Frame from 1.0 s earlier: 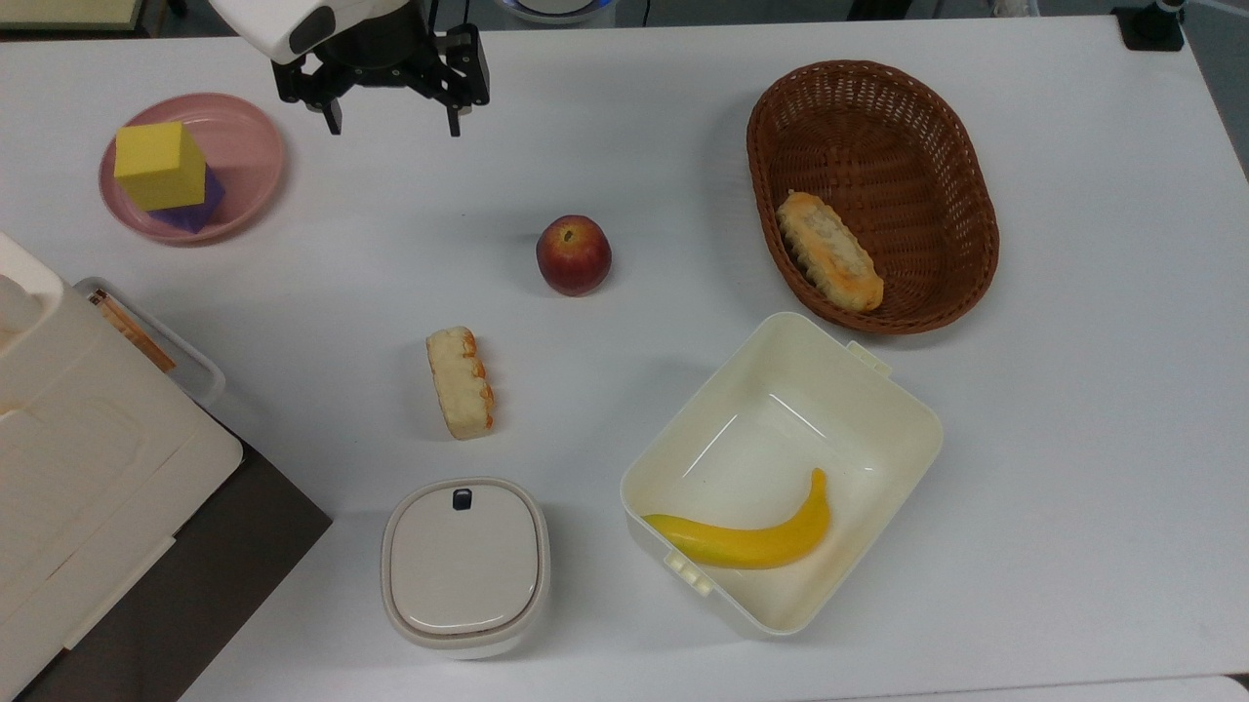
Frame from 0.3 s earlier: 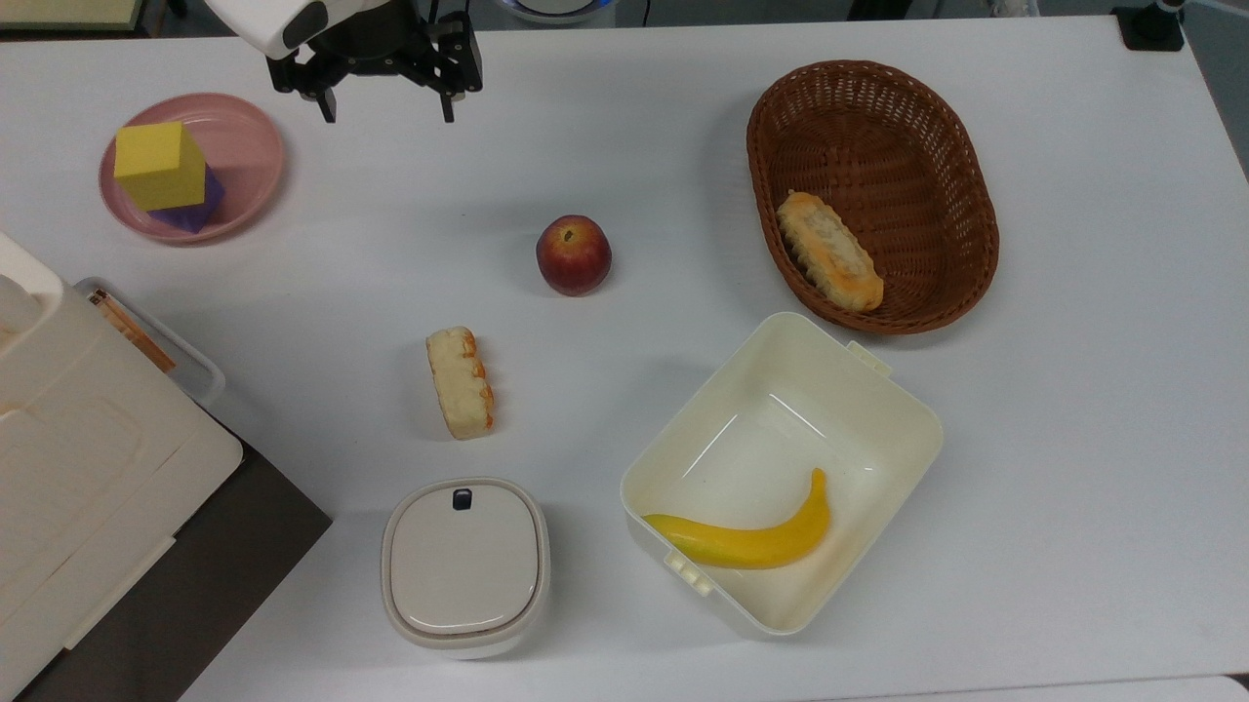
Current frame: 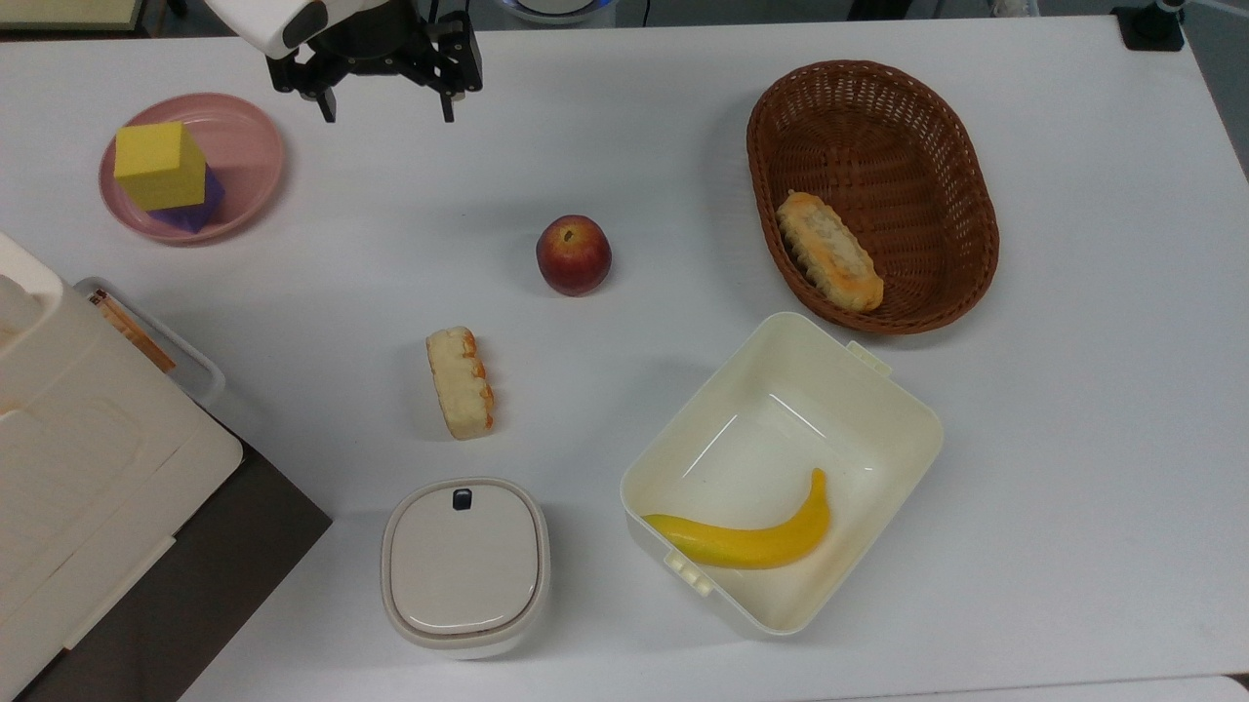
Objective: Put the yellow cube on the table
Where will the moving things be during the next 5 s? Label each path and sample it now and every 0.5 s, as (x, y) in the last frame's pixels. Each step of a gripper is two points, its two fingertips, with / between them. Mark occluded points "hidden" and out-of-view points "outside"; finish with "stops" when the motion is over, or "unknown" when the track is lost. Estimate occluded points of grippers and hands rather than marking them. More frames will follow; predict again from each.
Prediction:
yellow cube: (160, 166) (160, 166) (160, 166) (160, 166) (160, 166) (160, 166) (160, 166) (160, 166) (160, 166) (154, 155) (257, 160)
gripper: (337, 112)/(444, 113) (337, 112)/(444, 113) (337, 112)/(444, 113) (337, 112)/(444, 113) (338, 112)/(445, 113) (262, 94)/(370, 96) (149, 83)/(249, 80) (80, 99)/(173, 96) (117, 146)/(203, 139) (126, 142)/(182, 137) (223, 147)/(278, 137)

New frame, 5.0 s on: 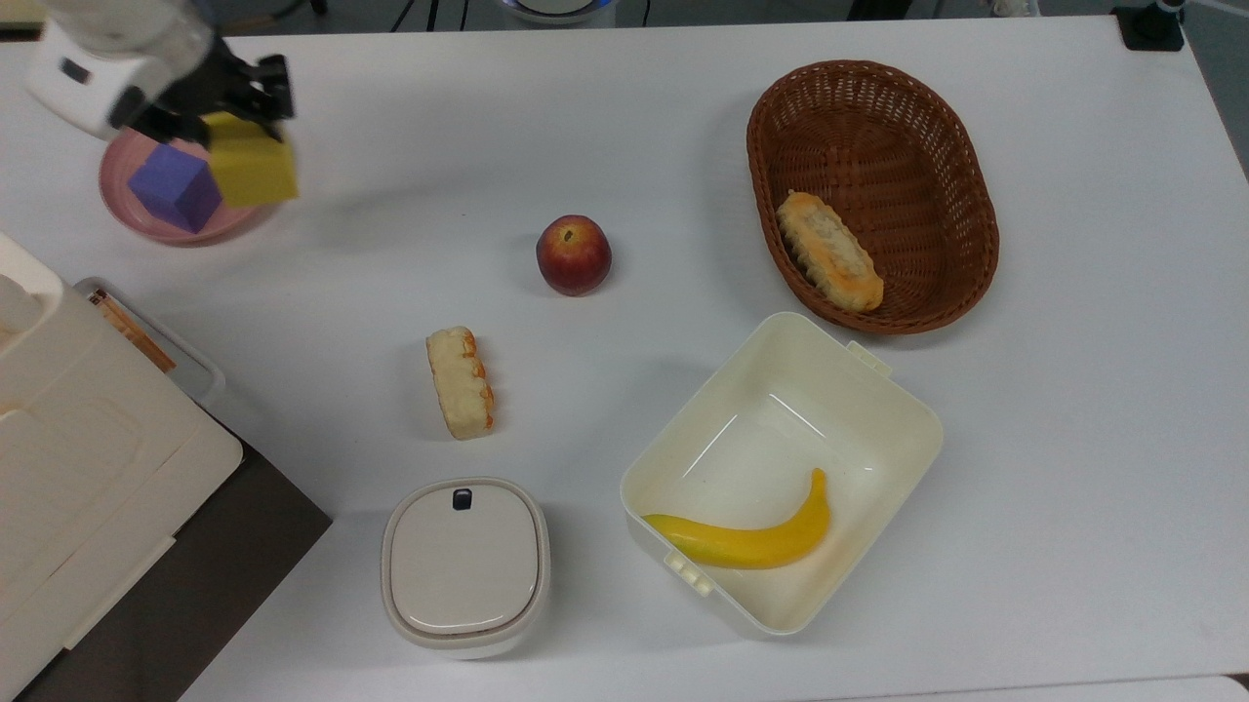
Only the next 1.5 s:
yellow cube: (250, 158) (415, 203) (480, 281) (480, 281)
gripper: (215, 143)/(270, 134) (383, 192)/(442, 178) (399, 179)/(497, 161) (355, 135)/(459, 124)

